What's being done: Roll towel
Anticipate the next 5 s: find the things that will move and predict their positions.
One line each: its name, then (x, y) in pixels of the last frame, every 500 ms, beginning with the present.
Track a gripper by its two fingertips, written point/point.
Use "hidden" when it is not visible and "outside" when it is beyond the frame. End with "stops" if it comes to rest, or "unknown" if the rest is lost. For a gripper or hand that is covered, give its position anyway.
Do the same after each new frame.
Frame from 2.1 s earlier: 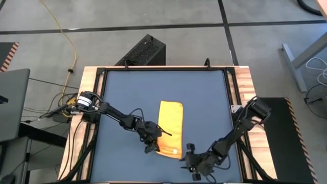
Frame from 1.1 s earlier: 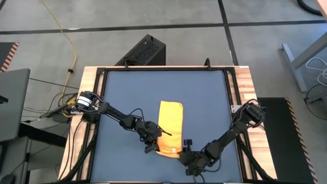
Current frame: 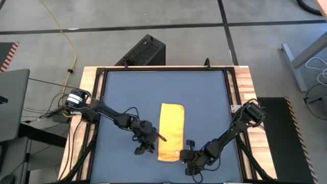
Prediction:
robot's left gripper: (155, 150)/(154, 153) (156, 152)/(155, 155) (163, 161)/(160, 165) (163, 161)/(160, 166) (164, 159)/(163, 160) (158, 164)/(158, 164) (157, 162)/(157, 162) (156, 158)/(155, 160) (166, 158)/(164, 163) (170, 153)/(166, 162) (167, 156)/(166, 161)

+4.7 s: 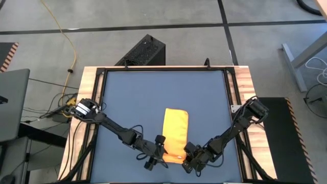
robot's left gripper: (168, 154)/(165, 162) (166, 158)/(166, 159) (158, 163)/(158, 163) (157, 162)/(157, 162) (157, 157)/(157, 159) (159, 153)/(158, 155) (166, 158)/(163, 162) (165, 154)/(161, 160) (163, 159)/(162, 161) (159, 159)/(159, 159) (159, 160)/(159, 160)
robot's right gripper: (184, 161)/(185, 161) (184, 161)/(185, 161) (182, 164)/(182, 163) (182, 163)/(182, 163) (182, 161)/(182, 160) (182, 160)/(182, 160) (182, 160)/(182, 160) (181, 160)/(182, 160) (181, 161)/(182, 160) (183, 163)/(186, 161) (182, 172)/(182, 166)

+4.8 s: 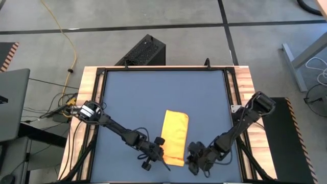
robot's left gripper: (159, 160)/(159, 160) (159, 160)/(159, 160) (160, 160)/(160, 160) (159, 162)/(159, 162) (158, 161)/(158, 161) (155, 163)/(155, 163) (156, 158)/(156, 158) (152, 151)/(152, 153) (163, 156)/(162, 158) (168, 156)/(167, 158) (165, 155)/(164, 156)
robot's right gripper: (186, 164)/(188, 160) (183, 174)/(181, 168) (183, 167)/(181, 161) (180, 165)/(179, 160) (181, 164)/(181, 163) (177, 168)/(177, 167) (179, 162)/(180, 162) (179, 160)/(179, 160) stops

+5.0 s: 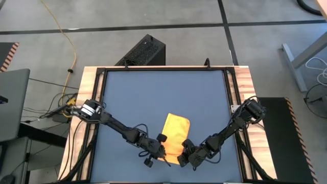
yellow towel: (173, 139) (173, 139) (174, 139) (173, 139) (173, 139) (173, 138) (173, 138) (178, 143) (180, 145) stops
robot's left gripper: (165, 155)/(164, 156) (164, 155)/(164, 157) (163, 155)/(162, 157) (163, 155)/(162, 157) (163, 155)/(162, 157) (162, 156)/(162, 157) (164, 154)/(163, 156) (166, 155)/(166, 157) (165, 159)/(164, 161) (166, 159)/(161, 164) (167, 160)/(162, 165)
robot's right gripper: (179, 159)/(180, 159) (177, 160)/(180, 159) (183, 160)/(186, 156) (178, 172)/(177, 164) (180, 167)/(179, 159) (178, 162)/(178, 156) (180, 160)/(180, 160) (183, 167)/(183, 167) stops

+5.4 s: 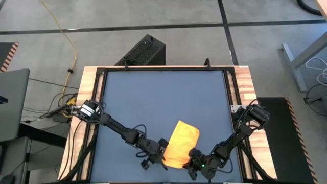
yellow towel: (180, 145) (181, 144) (183, 143) (184, 142) stops
robot's left gripper: (165, 161)/(163, 163) (163, 158)/(163, 158) (165, 151)/(165, 151) (167, 145)/(167, 145) (165, 143)/(165, 143) (164, 135)/(162, 139) (181, 139)/(179, 143) (175, 144)/(173, 148) stops
robot's right gripper: (184, 168)/(184, 167) (185, 167)/(185, 167) (186, 164)/(187, 164) (189, 159)/(189, 159) (189, 158)/(189, 158) (189, 158)/(189, 157) (189, 157)/(189, 157) (188, 157)/(189, 156) (186, 156)/(189, 155) (188, 153)/(191, 150) (184, 162)/(185, 156)

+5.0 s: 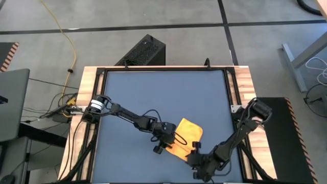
yellow towel: (184, 140) (184, 140) (184, 141) (189, 145) (193, 150) (196, 152) (196, 152) (195, 152) (193, 153) stops
robot's left gripper: (174, 144)/(172, 148) (174, 144)/(172, 148) (174, 146)/(171, 150) (172, 153)/(169, 156) (178, 156)/(174, 159) (186, 153)/(180, 160) (184, 154)/(180, 159) (179, 159)/(179, 159) (176, 156)/(176, 156) (178, 150)/(177, 151) (177, 149)/(176, 150)
robot's right gripper: (184, 162)/(185, 156) (185, 161)/(185, 156) (187, 161)/(187, 161) (192, 171)/(192, 171) (195, 170)/(195, 170) (195, 170)/(195, 170) (195, 170)/(195, 170) (195, 170)/(195, 170) (196, 170)/(196, 170) (194, 168)/(194, 168) (194, 166)/(194, 165)

